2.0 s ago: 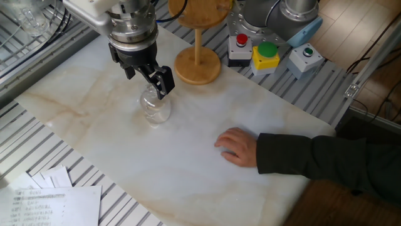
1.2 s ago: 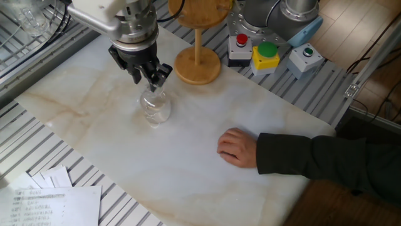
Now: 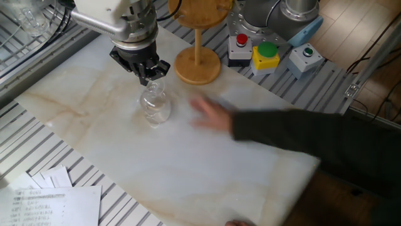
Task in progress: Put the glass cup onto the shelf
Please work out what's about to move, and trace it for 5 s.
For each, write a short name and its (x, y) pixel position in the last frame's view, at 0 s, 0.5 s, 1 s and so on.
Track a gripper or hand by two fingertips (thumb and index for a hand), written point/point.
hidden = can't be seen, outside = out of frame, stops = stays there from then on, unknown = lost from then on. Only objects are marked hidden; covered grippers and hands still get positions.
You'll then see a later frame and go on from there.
clear wine glass: (155, 103) (154, 108) (167, 150) (174, 142) (175, 152) (176, 147) (176, 144) (175, 145) (175, 143) (174, 141) (173, 140)
hand on the right: (191, 124)/(190, 103) (152, 131)/(157, 95) (173, 171)/(159, 135) (178, 162)/(168, 123) (182, 171)/(166, 135) (183, 165)/(170, 130) (182, 164)/(172, 129) (182, 162)/(169, 127) (180, 165)/(167, 126) stops
gripper: (150, 82)/(142, 79) (164, 77)/(128, 70) (164, 80)/(125, 79) (150, 104)/(150, 104) (173, 120)/(172, 120) (196, 124)/(155, 119) (196, 131)/(155, 128) (194, 130)/(154, 129) (193, 128)/(153, 128) (192, 128)/(152, 128) (184, 131)/(157, 131)

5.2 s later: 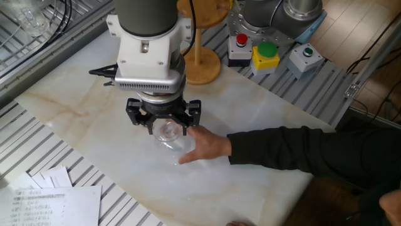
clear wine glass: (173, 140) (173, 138) (170, 124) (152, 96) (133, 68) (124, 65) (116, 69) (123, 75) (131, 80) (140, 87) (144, 93)
wooden glass rack: (199, 36) (199, 36) (199, 36) (197, 39) (196, 42) (182, 82) (165, 131) (166, 145) (172, 143) stops
hand on the right: (179, 162)/(167, 124) (182, 159)/(167, 124) (191, 117)/(188, 98) (192, 94)/(192, 78) (193, 71)/(195, 58) (182, 104)/(183, 92) (169, 150)/(166, 139) (169, 164)/(164, 153) (174, 164)/(167, 152) stops
gripper: (171, 131)/(170, 131) (172, 129)/(172, 129) (169, 118)/(168, 118) (156, 90)/(156, 90) (133, 56)/(133, 56) (130, 47)/(130, 47) (117, 53)/(117, 53) (121, 63)/(121, 63) (132, 65)/(131, 65) (141, 77)/(141, 77) (142, 84)/(142, 84)

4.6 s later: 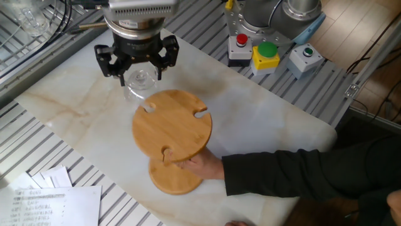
clear wine glass: (142, 89) (145, 94) (148, 99) (149, 100) (150, 102) (152, 106) (154, 110) stops
gripper: (142, 78)/(141, 78) (142, 85)/(142, 85) (147, 90)/(147, 90) (151, 93)/(150, 93) (153, 95)/(153, 95) (151, 96)/(151, 97) (155, 102)/(154, 102) (173, 102)/(140, 110) (173, 102)/(138, 112) (180, 99)/(140, 111) (186, 96)/(145, 109)

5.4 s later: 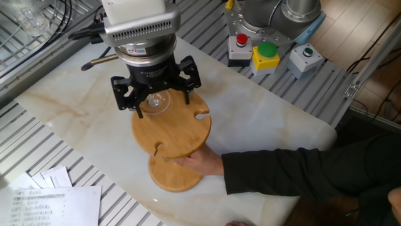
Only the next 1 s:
gripper: (187, 97)/(145, 110) (175, 102)/(153, 108) (162, 62)/(161, 62)

